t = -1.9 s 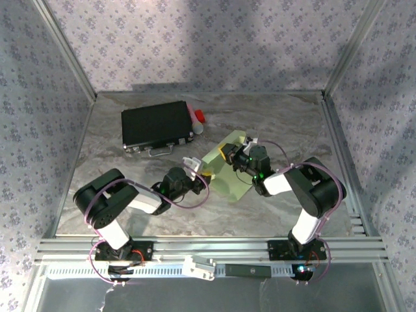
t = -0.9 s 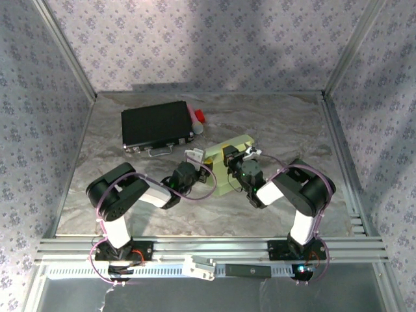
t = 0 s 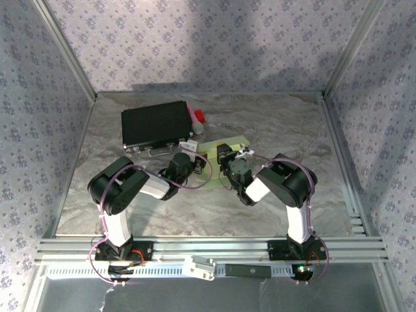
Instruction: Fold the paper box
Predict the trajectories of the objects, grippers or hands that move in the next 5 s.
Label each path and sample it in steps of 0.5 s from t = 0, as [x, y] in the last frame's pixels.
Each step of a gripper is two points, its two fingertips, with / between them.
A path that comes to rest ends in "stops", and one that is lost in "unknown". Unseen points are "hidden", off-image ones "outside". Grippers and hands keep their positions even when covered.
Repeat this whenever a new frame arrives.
light green paper box: [223, 162] [220, 161] [219, 161] [219, 161] [219, 161] [220, 163] [216, 169] [209, 178] [206, 182] stops
robot's left gripper: [196, 151]/[204, 153] [193, 149]/[201, 150] [194, 147]/[200, 149] [197, 145]/[198, 145] [197, 144]/[200, 144] [199, 145]/[200, 145] [192, 137]/[192, 137] [180, 161]/[180, 161] [180, 165]/[180, 165] stops
robot's right gripper: [218, 144]/[218, 144] [215, 142]/[215, 142] [215, 141]/[215, 142] [215, 141]/[215, 141] [216, 141]/[216, 141] [214, 142]/[214, 153] [231, 127]/[235, 141] [237, 145]/[246, 152] [224, 149]/[235, 154] [220, 152]/[228, 157] [221, 151]/[225, 155]

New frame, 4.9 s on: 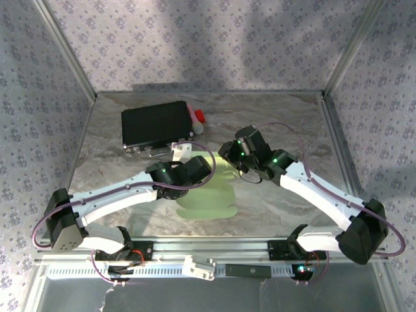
light green paper box: [207, 185] [208, 185] [210, 182] [210, 181] [209, 181] [207, 178] [203, 167] stops
robot's left gripper: [182, 164]/[183, 164] [183, 163]/[184, 163] [184, 161]/[185, 161] [183, 160]/[184, 160] [184, 159]/[185, 159] [183, 159]/[184, 159] [175, 149]/[176, 149] [179, 146]/[180, 146] stops
robot's right gripper: [221, 152]/[227, 157] [223, 151]/[224, 153] [237, 154]/[246, 163] [231, 171]/[240, 177] [224, 163]/[231, 167] [212, 165]/[220, 168] [250, 141]/[257, 142] [241, 144]/[244, 143] [230, 150]/[232, 148] [223, 149]/[225, 147] [219, 149]/[223, 146]

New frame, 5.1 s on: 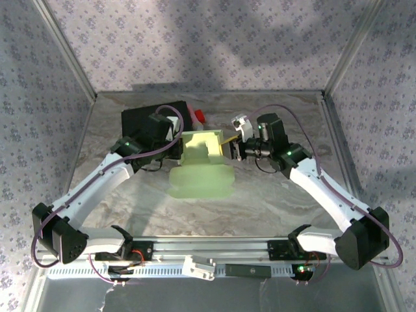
light green paper box: [202, 165] [202, 164] [199, 167] [200, 166] [204, 164] [209, 161] [212, 159] [214, 158] [216, 158] stops
robot's left gripper: [181, 147]/[181, 147] [180, 147]/[181, 147] [180, 147]/[181, 147] [180, 147]/[181, 147] [181, 147]/[181, 147] [184, 147]/[185, 147] [186, 146]/[186, 146] [187, 144]/[188, 144] [190, 144]/[190, 144] stops
robot's right gripper: [219, 147]/[224, 144] [219, 146]/[226, 142] [217, 150]/[223, 145] [218, 149]/[224, 145] [222, 144]/[222, 143] [225, 142]/[226, 142] [225, 138]/[228, 137] [225, 135]/[230, 134] [227, 135]/[234, 133] [233, 134]/[235, 134] [231, 135]/[235, 134]

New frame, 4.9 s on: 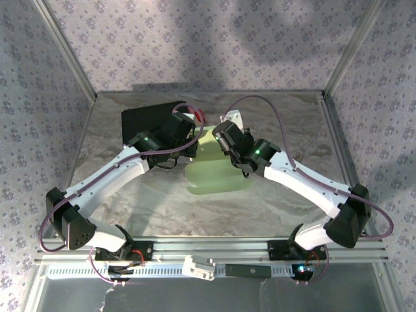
robot's left gripper: [191, 143]/[192, 144] [192, 143]/[192, 143] [192, 144]/[192, 144] [192, 143]/[192, 143] [193, 142]/[193, 142] [193, 142]/[194, 142] [194, 142]/[194, 142] [193, 144]/[193, 144] [192, 143]/[193, 143] [193, 142]/[198, 143] [192, 140]/[207, 144]
robot's right gripper: [233, 134]/[235, 134] [228, 141]/[238, 138] [234, 139]/[236, 138] [231, 139]/[236, 138] [224, 142]/[240, 138] [234, 156]/[243, 153] [235, 152]/[239, 151] [235, 151]/[236, 151] [234, 150]/[235, 150] [235, 150]/[236, 150] [237, 148]/[238, 148]

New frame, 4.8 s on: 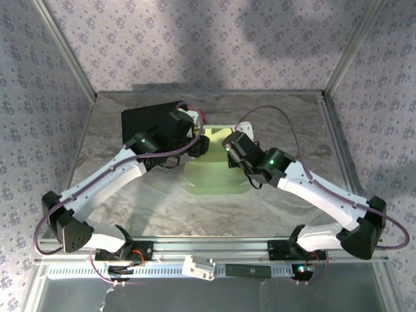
light green paper box: [216, 161] [219, 163] [222, 165] [222, 167] [221, 168] [220, 168] [219, 168] [216, 170] stops
robot's left gripper: [194, 140]/[206, 142] [188, 136]/[204, 141] [186, 144]/[190, 145] [186, 141]/[194, 144] [191, 143]/[196, 147] [195, 146]/[199, 149] [194, 146]/[198, 148] [191, 147]/[196, 149] [185, 146]/[196, 151] [181, 146]/[186, 150] [184, 149]/[189, 152]
robot's right gripper: [238, 148]/[238, 148] [240, 152]/[240, 152] [240, 153]/[241, 153] [236, 156]/[236, 156] [234, 157]/[234, 157] [233, 158]/[233, 157] [232, 158]/[232, 158] [230, 158]/[230, 158] stops

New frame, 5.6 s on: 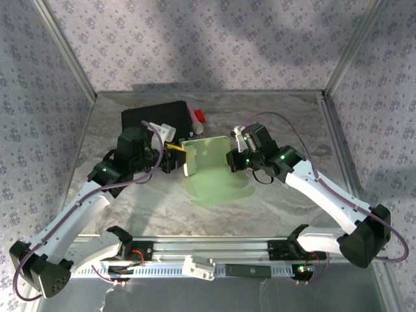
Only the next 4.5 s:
light green paper box: [213, 172] [213, 172] [210, 172] [208, 173] [207, 173] [206, 174] [205, 174] [205, 173] [204, 174] [202, 175]
robot's left gripper: [183, 151]/[188, 154] [186, 153]/[188, 154] [189, 154]/[190, 154] [187, 150]/[187, 150] [175, 149]/[187, 154] [170, 166]/[176, 168] [173, 165]/[179, 168] [176, 167]/[181, 168] stops
robot's right gripper: [228, 158]/[228, 158] [229, 161]/[229, 160] [230, 164]/[230, 164] [227, 162]/[227, 162] [223, 161]/[223, 161] [222, 161]/[222, 161] stops

